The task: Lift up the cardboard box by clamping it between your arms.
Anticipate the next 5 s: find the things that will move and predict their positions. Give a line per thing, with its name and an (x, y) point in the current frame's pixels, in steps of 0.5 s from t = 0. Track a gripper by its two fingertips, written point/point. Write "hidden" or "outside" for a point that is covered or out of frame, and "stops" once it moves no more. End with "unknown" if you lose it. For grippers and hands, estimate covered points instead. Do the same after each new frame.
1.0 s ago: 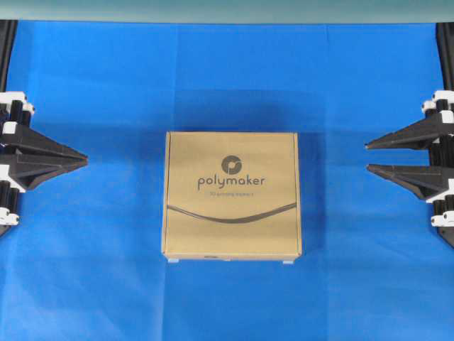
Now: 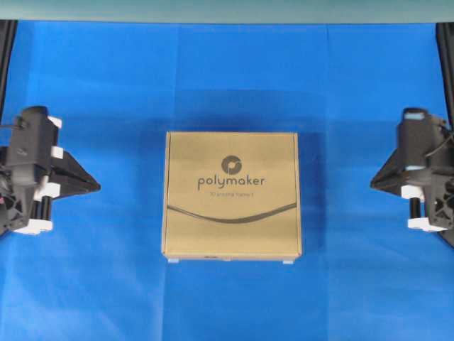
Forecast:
brown Polymaker cardboard box: (232, 195) (232, 195) (232, 195) (232, 195) (232, 195) (229, 195) (231, 196) (232, 195) (234, 184) (235, 174) (237, 162)
left gripper: (100, 186)/(100, 189) (101, 182)/(100, 201) (108, 178)/(106, 215) (139, 175)/(138, 219) (155, 170)/(154, 214) (165, 170)/(164, 213) (168, 170)/(166, 214) (168, 170)/(167, 214) (163, 156)/(161, 203) (157, 142)/(155, 191) (152, 127)/(149, 180)
right gripper: (370, 183)/(370, 186) (369, 169)/(368, 194) (361, 163)/(361, 200) (332, 161)/(332, 204) (303, 161)/(304, 203) (292, 163)/(293, 206) (293, 163)/(294, 207) (295, 163)/(296, 207) (304, 150)/(306, 196) (313, 136)/(315, 185) (323, 120)/(326, 173)

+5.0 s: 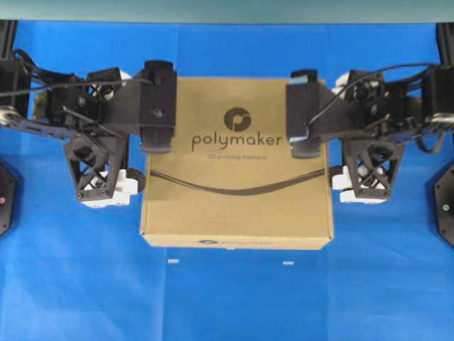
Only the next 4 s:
brown Polymaker cardboard box: (237, 163) (239, 155) (241, 151) (243, 155) (242, 166) (238, 179) (235, 183) (233, 187) (231, 190)
left gripper: (152, 128)/(150, 181) (151, 118)/(148, 174) (151, 112)/(148, 169) (157, 118)/(154, 172) (167, 136)/(164, 187) (170, 153)/(168, 198) (170, 157)/(168, 202) (170, 162)/(168, 206) (170, 166)/(168, 209)
right gripper: (323, 121)/(325, 174) (329, 113)/(331, 168) (333, 109)/(335, 165) (332, 113)/(334, 167) (319, 128)/(322, 177) (306, 146)/(308, 190) (302, 150)/(303, 194) (297, 155)/(299, 198) (294, 158)/(295, 201)

